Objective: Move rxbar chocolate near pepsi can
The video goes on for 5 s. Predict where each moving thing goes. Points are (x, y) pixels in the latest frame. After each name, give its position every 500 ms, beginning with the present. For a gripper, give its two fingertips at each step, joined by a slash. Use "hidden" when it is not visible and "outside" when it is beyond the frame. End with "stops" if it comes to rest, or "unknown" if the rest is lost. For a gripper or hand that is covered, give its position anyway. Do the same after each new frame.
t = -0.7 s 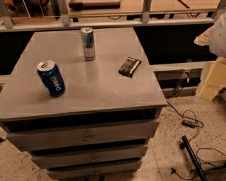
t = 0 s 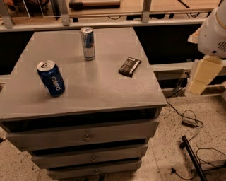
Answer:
dark chocolate rxbar: (130, 67) (130, 67) (130, 67) (130, 67) (130, 67) (129, 67) (129, 68) (129, 68) (125, 67) (112, 65) (95, 60)
robot gripper with yellow fingers: (188, 95)/(188, 40) (164, 73)/(168, 31) (143, 66)/(150, 33) (128, 68)/(137, 40) (123, 76)/(132, 49) (120, 78)/(128, 54) (120, 76)/(125, 56) (119, 74)/(123, 58) (115, 72)/(118, 58) (103, 70)/(104, 55) (88, 65)/(86, 51)

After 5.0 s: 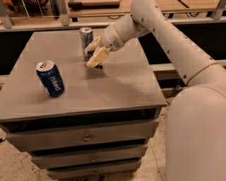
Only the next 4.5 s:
dark chocolate rxbar: (95, 60) (93, 64) (87, 68) (81, 72) (78, 74) (76, 75) (75, 76) (74, 78) (73, 81) (73, 81)
robot gripper with yellow fingers: (88, 65)/(86, 51) (86, 69)/(83, 54) (81, 75)/(76, 59) (76, 79)/(69, 63) (72, 81)/(65, 65) (71, 83)/(64, 66) (70, 84)/(62, 68) (73, 86)/(62, 62) (77, 89)/(63, 57) (88, 88)/(77, 54)

